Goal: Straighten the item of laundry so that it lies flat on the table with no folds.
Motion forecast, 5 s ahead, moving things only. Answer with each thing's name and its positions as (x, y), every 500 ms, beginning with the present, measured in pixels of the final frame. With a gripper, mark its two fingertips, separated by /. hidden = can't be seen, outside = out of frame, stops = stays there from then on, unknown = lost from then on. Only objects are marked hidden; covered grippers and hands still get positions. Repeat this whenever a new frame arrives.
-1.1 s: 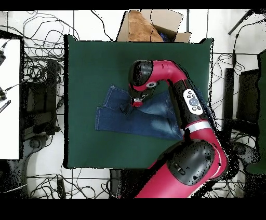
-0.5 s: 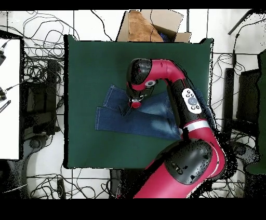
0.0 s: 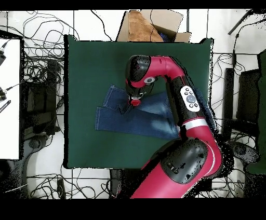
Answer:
gripper: (132, 108)/(132, 108) (135, 99)/(135, 99) (137, 93)/(137, 93) (138, 91)/(138, 91) (139, 90)/(139, 90) (140, 89)/(140, 89) (142, 86)/(142, 86) stops

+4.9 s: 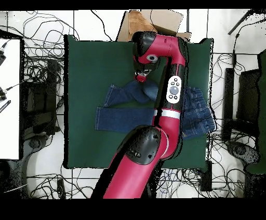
gripper: (141, 84)/(141, 84) (141, 84)/(141, 84) (141, 84)/(141, 84) (139, 89)/(140, 84) (138, 89)/(139, 84) (138, 88)/(139, 83) (136, 84)/(138, 79) (135, 78)/(136, 72) (134, 75)/(135, 69) (129, 71)/(130, 65) (119, 67)/(120, 60)

